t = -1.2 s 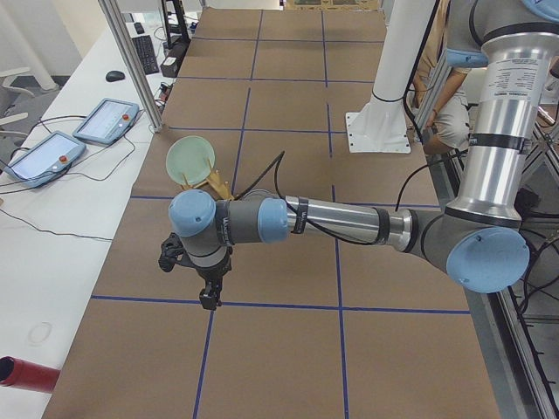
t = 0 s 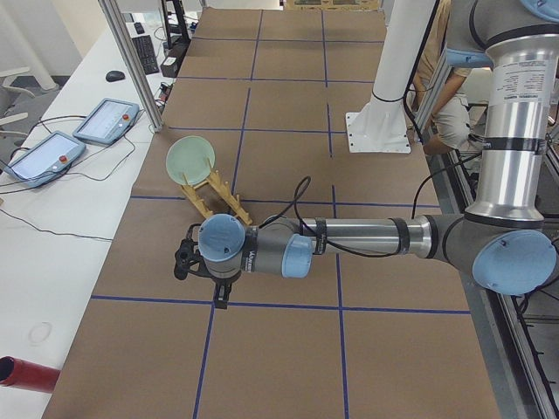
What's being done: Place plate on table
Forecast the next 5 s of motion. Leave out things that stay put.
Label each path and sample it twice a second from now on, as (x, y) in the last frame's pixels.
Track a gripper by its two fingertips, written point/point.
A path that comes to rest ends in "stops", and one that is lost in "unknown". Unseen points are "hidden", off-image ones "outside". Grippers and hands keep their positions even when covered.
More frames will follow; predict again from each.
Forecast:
pale green plate: (190, 161) (190, 161) (190, 161) (188, 160) (185, 160) (181, 160) (198, 141) (220, 120) (240, 114) (261, 132) (281, 150)
black robot gripper: (220, 308)/(222, 303) (210, 266)/(212, 261) (191, 190)/(192, 185) (187, 169)/(189, 164) (186, 161)/(187, 156) (184, 152)/(186, 148) (200, 129)/(202, 124) (218, 102)/(220, 98) (237, 94)/(238, 90) (254, 115)/(255, 111) (271, 136)/(272, 132)

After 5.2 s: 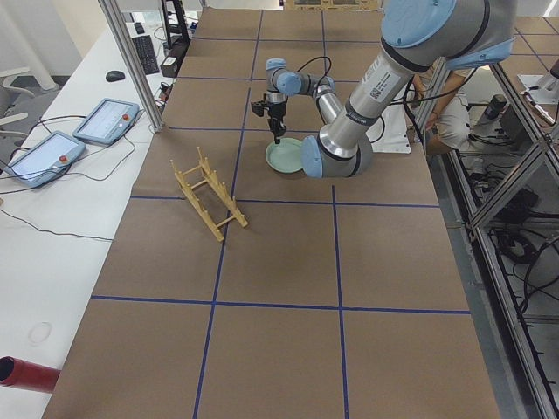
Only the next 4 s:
black robot gripper: (277, 143)/(278, 139) (253, 141)/(254, 137) (206, 135)/(206, 131) (194, 193)/(196, 188) (190, 264)/(192, 258) (234, 300)/(236, 294) (233, 305)/(235, 300) (232, 309)/(234, 304) (234, 313)/(236, 308)

